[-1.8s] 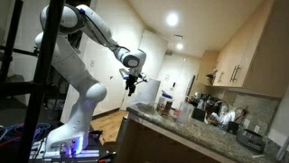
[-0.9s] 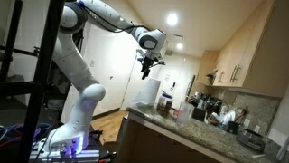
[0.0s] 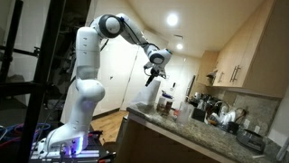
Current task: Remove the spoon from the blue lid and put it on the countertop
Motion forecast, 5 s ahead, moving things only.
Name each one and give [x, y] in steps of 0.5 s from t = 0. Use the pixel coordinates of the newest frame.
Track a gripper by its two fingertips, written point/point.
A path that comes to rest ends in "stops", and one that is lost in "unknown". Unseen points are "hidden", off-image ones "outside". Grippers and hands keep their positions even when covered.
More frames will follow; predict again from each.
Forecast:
gripper: [147, 86]/[150, 82] [152, 86]/[158, 83] [156, 87]/[162, 85] [161, 91]/[168, 89] [161, 91]/[168, 89] [162, 84]/[170, 84] [161, 87]/[169, 87] [161, 88]/[169, 89] [159, 92]/[167, 92] [159, 93]/[166, 94] [162, 92]/[169, 92]

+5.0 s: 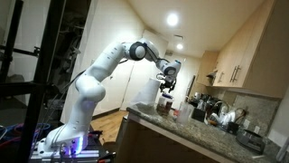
gripper: [162, 92]/[169, 92] [166, 87]/[174, 86] [165, 89]/[173, 88] [163, 90]/[171, 89] [163, 91]/[171, 90] [162, 93]/[170, 93] [162, 94]/[169, 94] [162, 94]/[169, 94] [161, 94]/[168, 94] [164, 94]/[166, 94] [164, 94]/[165, 94]

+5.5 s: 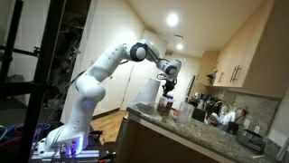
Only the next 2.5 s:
small spoon: [166, 94] [162, 92] [152, 97] [146, 105] [145, 108] [145, 109]
gripper: [166, 94]/[166, 94] [168, 91]/[168, 91] [151, 99]/[151, 99] [146, 104]/[146, 104] [146, 108]/[147, 108] [146, 103]/[151, 102]

